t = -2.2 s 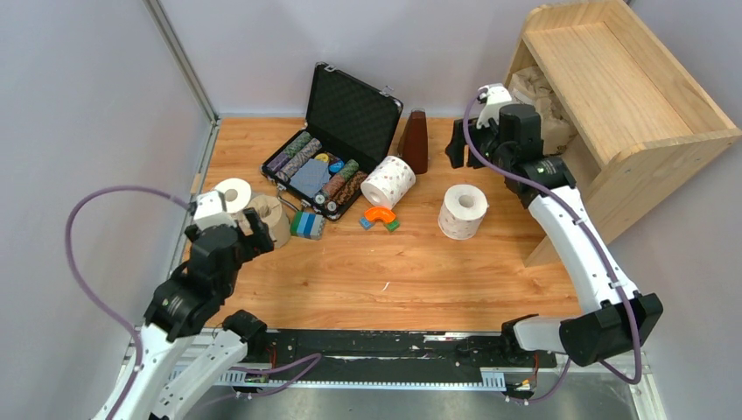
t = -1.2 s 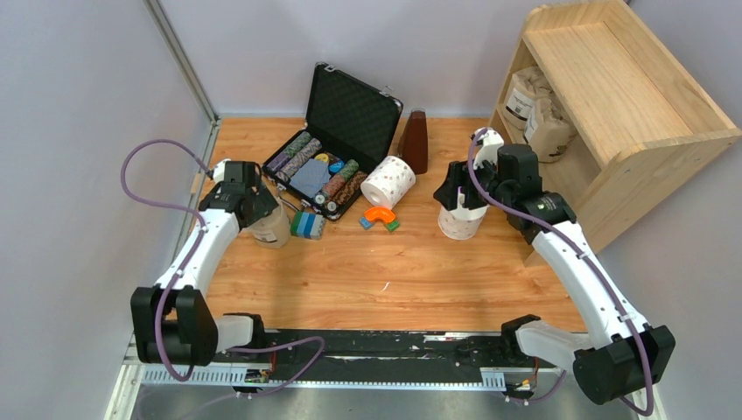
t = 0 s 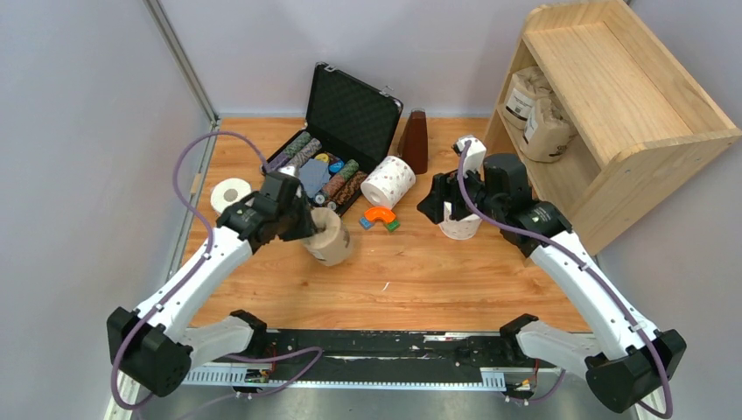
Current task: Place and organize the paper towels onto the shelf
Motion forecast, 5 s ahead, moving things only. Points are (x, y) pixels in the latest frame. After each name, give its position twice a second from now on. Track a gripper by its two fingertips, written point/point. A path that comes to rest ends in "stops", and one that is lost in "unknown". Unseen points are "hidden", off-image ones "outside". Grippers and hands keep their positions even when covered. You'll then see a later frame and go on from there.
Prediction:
brown paper-wrapped roll: (327, 237) (389, 255) (397, 249) (397, 249) (397, 249) (397, 249) (399, 245) (409, 224) (454, 192) hidden hidden
robot's left gripper: (304, 231)/(315, 229) (372, 243)/(382, 244) (375, 235)/(398, 239) (337, 206)/(371, 204) (252, 209)/(287, 198) (228, 232)/(266, 221) (230, 239)/(267, 230) stops
robot's right gripper: (419, 206)/(441, 196) (420, 210)/(444, 201) (420, 220)/(443, 209) (404, 232)/(425, 218) (383, 252)/(404, 239) (375, 256)/(394, 245) (382, 256)/(391, 250) (391, 236)/(399, 231) (440, 189)/(449, 186) (505, 166)/(517, 166) (530, 164)/(540, 164)

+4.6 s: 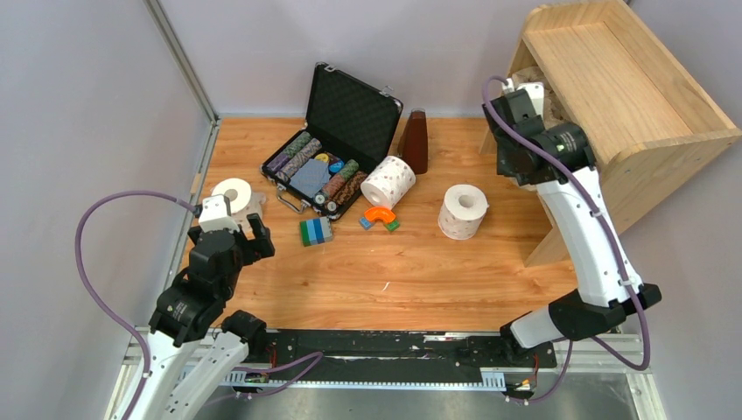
robot's right gripper: (515, 164)/(526, 164) (533, 164)/(543, 164) (532, 162)/(549, 163) (541, 160)/(558, 161) (542, 152)/(569, 151) (518, 146)/(556, 142) (484, 181)/(518, 176) (511, 179)/(548, 180) (494, 178)/(529, 178) (465, 189)/(496, 186) (450, 198)/(475, 197)

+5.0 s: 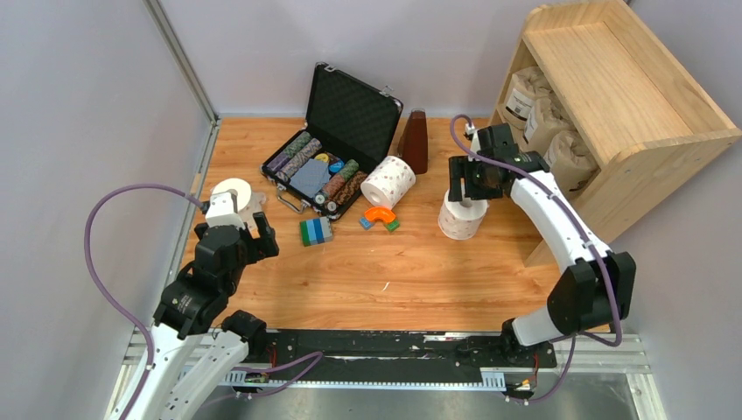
white dotted paper roll: (463, 211) (463, 211) (462, 200) (470, 144) (503, 67) (529, 51) (554, 36) (570, 26) stops
robot's left gripper: (235, 237)/(272, 230) (236, 237)/(272, 230) (236, 237)/(273, 230) (239, 237)/(275, 230) (242, 237)/(278, 231) (241, 237)/(278, 231) (247, 237)/(283, 232) stops
robot's right gripper: (451, 198)/(476, 196) (444, 206)/(463, 204) (445, 210)/(455, 208) (452, 140)/(465, 137) (497, 66)/(513, 63) (531, 37)/(548, 34) (542, 32)/(565, 29) (552, 19)/(585, 17) (553, 9)/(595, 6) outside outside

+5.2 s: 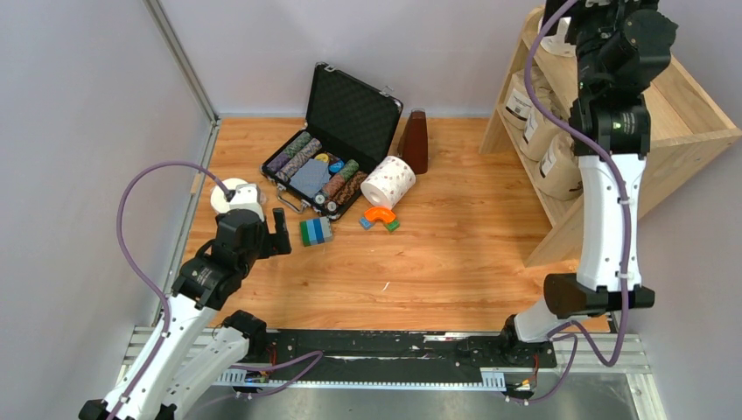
robot's left gripper: (250, 236)/(286, 233) (251, 236)/(287, 233) (251, 236)/(286, 233) (250, 236)/(286, 233) (250, 236)/(286, 233) (251, 236)/(287, 233) (250, 236)/(286, 233) (236, 236)/(272, 232) (243, 239)/(278, 235) (239, 243)/(274, 237) (232, 245)/(266, 237)
robot's right gripper: outside (567, 26)/(623, 31) (564, 22)/(613, 30) (578, 10)/(627, 17) (549, 35)/(599, 37) (428, 123)/(470, 107) (390, 186)/(418, 168) (377, 206)/(399, 188) (380, 198)/(399, 183) (385, 189)/(395, 180) (383, 183)/(393, 175)

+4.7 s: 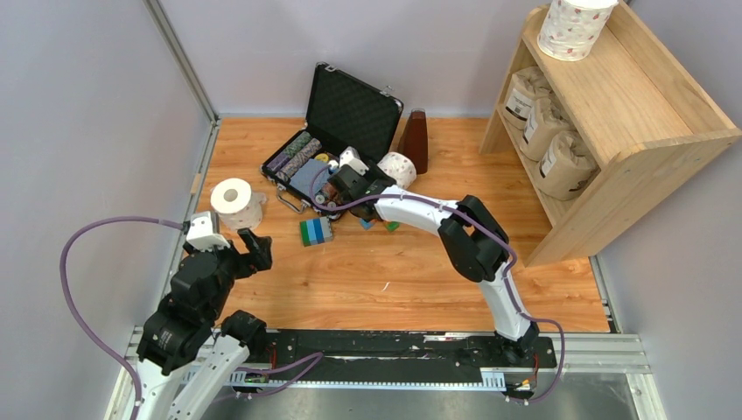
white dotted paper roll: (392, 175) (404, 195) (415, 215) (421, 242) (422, 244) (423, 245) (423, 245) (423, 245) (423, 241) (422, 195) (556, 67)
robot's left gripper: (234, 244)/(268, 237) (231, 245)/(265, 237) (227, 244)/(261, 234) stops
robot's right gripper: (386, 187)/(395, 180) (381, 177)/(392, 169) (412, 199)/(426, 197) (424, 241)/(437, 245) (428, 229)/(452, 237) (413, 242)/(438, 233) (406, 253)/(426, 239) (406, 252)/(421, 239) (409, 249)/(418, 242) (415, 192)/(426, 185) (480, 111)/(496, 106)

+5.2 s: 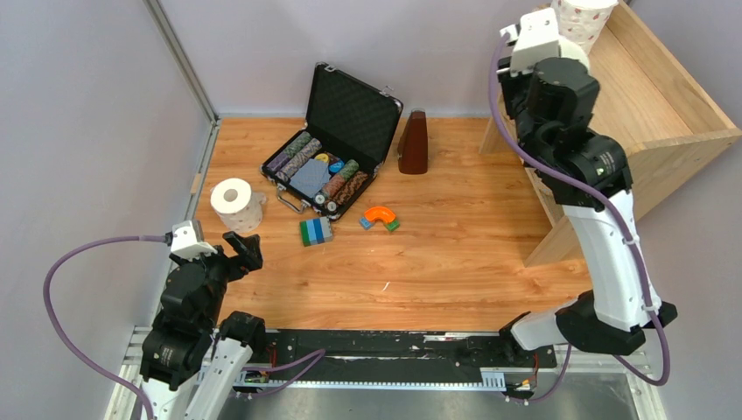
white dotted paper roll: (556, 67) (578, 62) (599, 56) (617, 51) (607, 54) (602, 56) (605, 54) (608, 52) stops
robot's left gripper: (221, 246)/(255, 235) (222, 246)/(256, 235) (222, 246)/(256, 235) (223, 246)/(257, 235) (223, 246)/(257, 235) (222, 246)/(256, 236) (221, 246)/(256, 236) (221, 246)/(255, 236) (221, 246)/(256, 236) (226, 240)/(261, 229) (233, 225)/(266, 208)
robot's right gripper: (522, 80)/(540, 76) (585, 58)/(608, 56) (578, 55)/(604, 53) (585, 39)/(614, 37) (569, 16)/(629, 12) (601, 48)/(668, 55) (591, 75)/(633, 82) (591, 64)/(629, 71) (573, 79)/(620, 85) (468, 142)/(505, 136) (428, 198)/(458, 192)

